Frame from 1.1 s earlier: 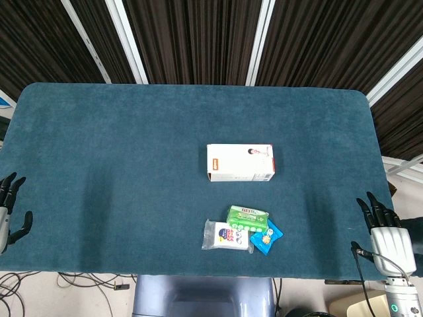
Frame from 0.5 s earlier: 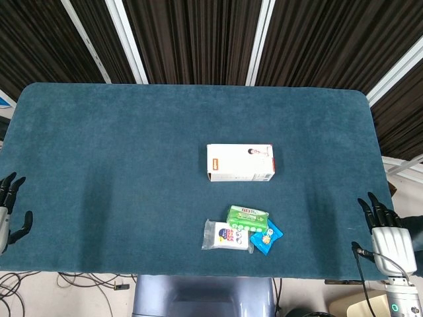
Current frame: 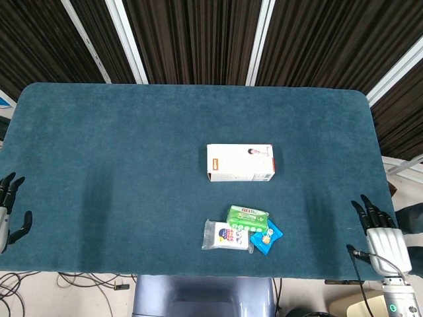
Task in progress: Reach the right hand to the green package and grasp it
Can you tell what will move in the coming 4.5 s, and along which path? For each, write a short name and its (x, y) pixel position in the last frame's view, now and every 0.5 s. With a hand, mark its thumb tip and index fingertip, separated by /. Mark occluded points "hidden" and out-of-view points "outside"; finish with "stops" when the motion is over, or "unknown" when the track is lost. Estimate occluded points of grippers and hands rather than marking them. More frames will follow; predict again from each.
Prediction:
white soap in clear wrapper: (228, 236) (228, 236) (228, 236) (227, 236) (221, 237) (217, 237) (213, 238) (212, 238) (208, 236) (208, 236)
small blue packet: (266, 237) (266, 237) (266, 237) (264, 236) (255, 232) (251, 228) (251, 229) (251, 229) (249, 234) (249, 233)
right robot hand: (348, 246)/(352, 201) (323, 251)/(318, 207) (287, 246)/(279, 205) (270, 241)/(264, 200) (257, 235)/(251, 195) (250, 230)/(244, 193) (247, 229)/(241, 194) (246, 227)/(239, 196) (243, 228)/(235, 202) (244, 224)/(237, 196)

